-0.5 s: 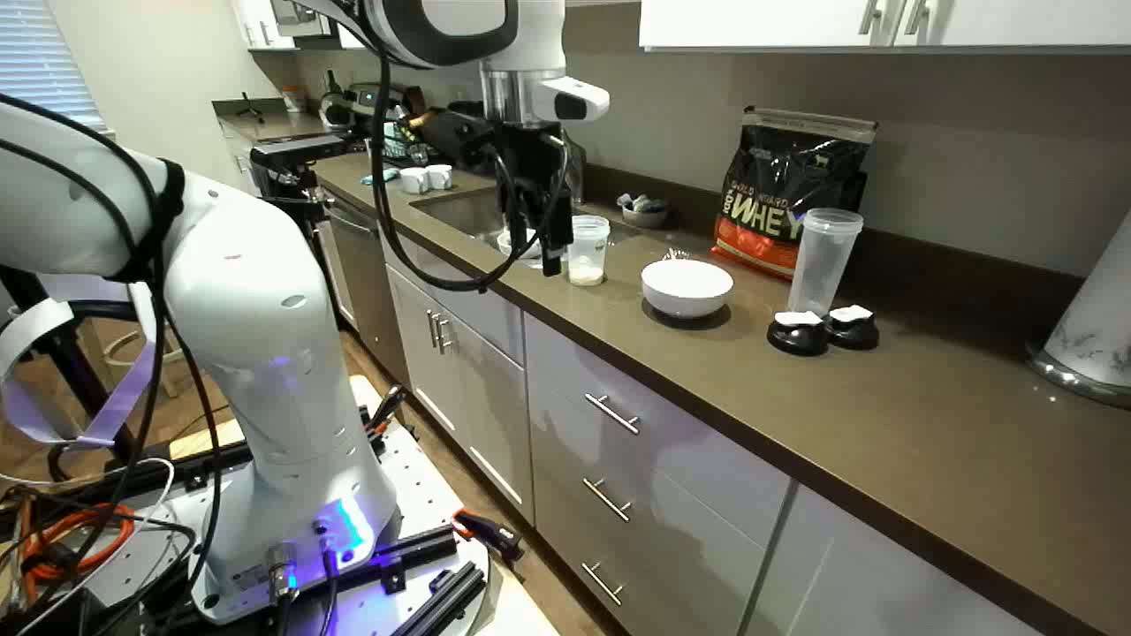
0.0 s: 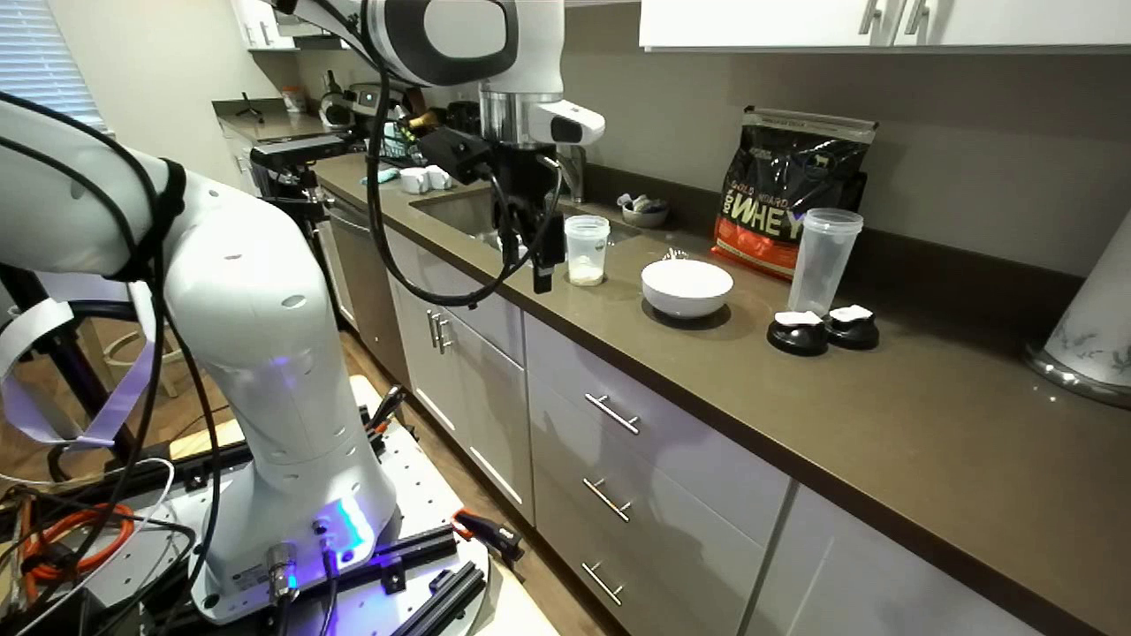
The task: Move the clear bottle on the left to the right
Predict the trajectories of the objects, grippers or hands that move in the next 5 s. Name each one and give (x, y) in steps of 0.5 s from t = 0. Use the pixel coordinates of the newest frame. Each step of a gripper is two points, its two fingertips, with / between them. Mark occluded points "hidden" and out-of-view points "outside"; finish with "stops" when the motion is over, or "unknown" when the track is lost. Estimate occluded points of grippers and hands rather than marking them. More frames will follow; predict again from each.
gripper: (542, 292)/(513, 267) (552, 275)/(521, 252) (576, 210)/(537, 201) (587, 182)/(546, 179) (593, 183)/(551, 180) (571, 193)/(530, 190) (564, 212)/(524, 210) (575, 220)/(535, 220) (580, 226)/(546, 226) (577, 234)/(558, 234) (571, 236)/(567, 236)

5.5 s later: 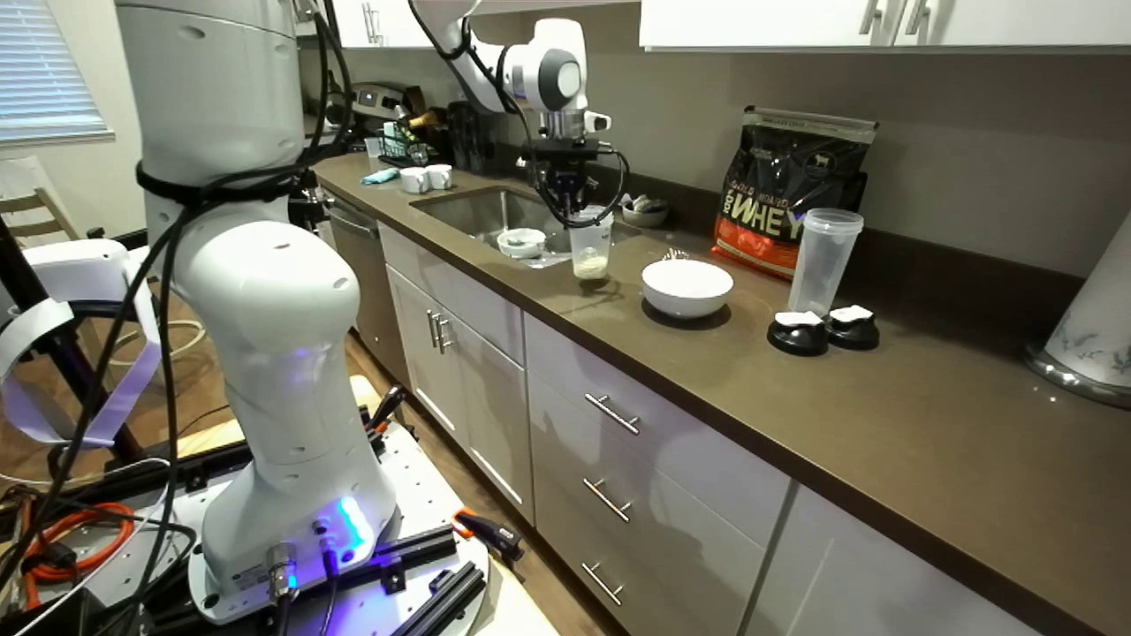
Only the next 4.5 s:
clear shaker bottle with powder: (590, 242) (617, 211) (672, 191) (720, 216) (741, 261) (759, 291) (772, 313) (784, 325) (795, 335) (801, 341)
gripper: (572, 229)/(569, 229) (595, 197)/(591, 197) (648, 176)/(644, 176) (697, 197)/(692, 197) (718, 238)/(713, 237) (736, 268)/(731, 266) (750, 289)/(746, 288) (765, 304)/(760, 302) (778, 313)/(773, 311) (794, 313)/(772, 303)

